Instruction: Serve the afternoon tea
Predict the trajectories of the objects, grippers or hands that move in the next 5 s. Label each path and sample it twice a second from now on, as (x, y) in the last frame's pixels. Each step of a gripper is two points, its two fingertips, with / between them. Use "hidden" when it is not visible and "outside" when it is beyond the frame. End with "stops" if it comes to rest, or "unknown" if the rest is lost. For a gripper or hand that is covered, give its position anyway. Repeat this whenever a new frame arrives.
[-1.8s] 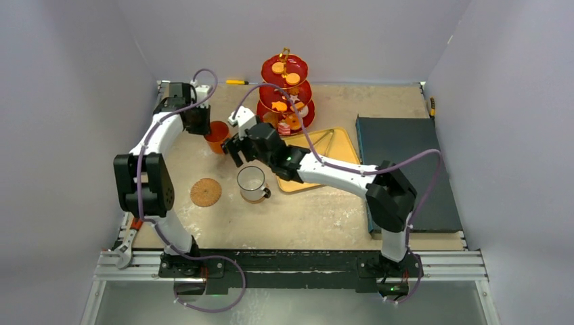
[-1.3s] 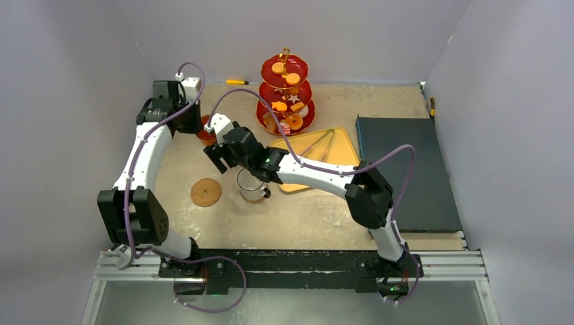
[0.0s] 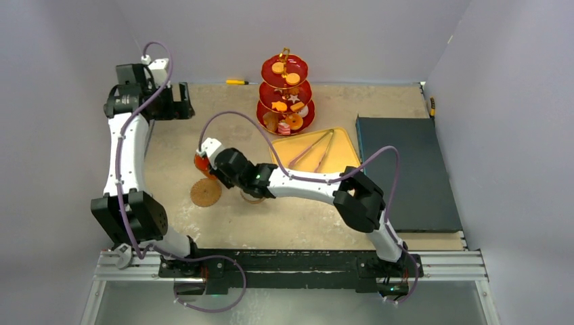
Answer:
orange mug: (205, 163) (197, 189) (194, 188) (196, 187) (198, 188) (200, 188) (201, 188) (202, 189) (202, 189) (204, 190) (211, 194)
white mug: (252, 182) (252, 182) (252, 182) (252, 182) (252, 182) (252, 182) (252, 182) (255, 170) (258, 153) stops
round woven coaster: (254, 190) hidden hidden (254, 190) (254, 190) (254, 190) (254, 190) (257, 179) (260, 163) stops
robot's left gripper: (168, 114)/(195, 113) (163, 118)/(189, 118) (164, 123)/(190, 124) (159, 126)/(185, 129) (145, 147)/(169, 154) (151, 173)/(170, 182) (160, 179)/(178, 189) (161, 178)/(179, 189) (166, 177)/(182, 190) (174, 174)/(189, 189) (193, 170)/(206, 186)
robot's right gripper: (220, 174)/(221, 172) (210, 203)/(212, 200) (208, 198)/(209, 195) (211, 199)/(212, 197) (209, 206)/(221, 189) (228, 206)/(232, 201) (248, 216)/(250, 214) (251, 190)/(252, 189) (250, 170)/(252, 169) (243, 188)/(249, 184) (259, 194)/(265, 189)

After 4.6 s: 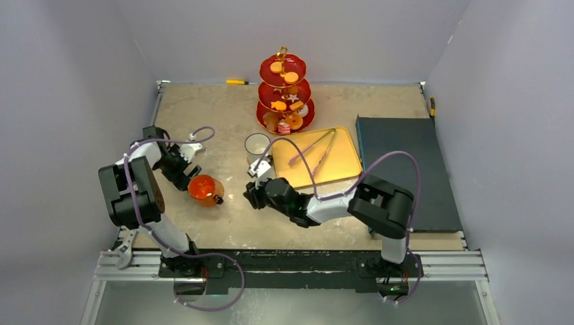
orange mug: (205, 190) (213, 195) (220, 200) (227, 206) (227, 205) (233, 202) (242, 190) (250, 189) stops
round woven coaster: (209, 192) (218, 198) (228, 205) (237, 212) (236, 212) (237, 206) (243, 196) (248, 196) stops
robot's left gripper: (177, 174)/(192, 189) (198, 170)/(211, 186) (220, 170)/(232, 187) (195, 151)/(210, 165) (195, 181)/(203, 199) (209, 181)/(214, 202) (214, 179)/(219, 199) (225, 176)/(231, 196) (214, 178)/(222, 196) (216, 173)/(225, 191) (226, 169)/(233, 188)
robot's right gripper: (244, 192)/(250, 187) (263, 194)/(269, 190) (273, 194)/(280, 190) (249, 208)/(260, 198) (244, 224)/(249, 216) (247, 212)/(250, 208) (269, 201)/(273, 198) (280, 194)/(285, 192) (283, 192)/(288, 189) (269, 188)/(274, 185) (264, 187)/(269, 185)

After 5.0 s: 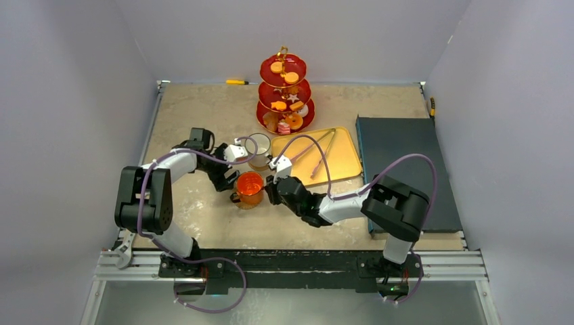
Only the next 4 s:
robot's left gripper: (226, 169)/(233, 188) (223, 170)/(231, 187) (218, 172)/(228, 186) (199, 157)/(214, 166) (182, 138)/(205, 140) (191, 153)/(213, 153) (199, 154)/(222, 156) stops
robot's right gripper: (264, 187)/(269, 185) (262, 187)/(266, 185) (254, 181)/(258, 179) (262, 172)/(283, 162) (355, 126)/(379, 134) (375, 144)/(398, 152) (375, 143)/(400, 150) (375, 141)/(399, 146) (375, 140)/(399, 145)

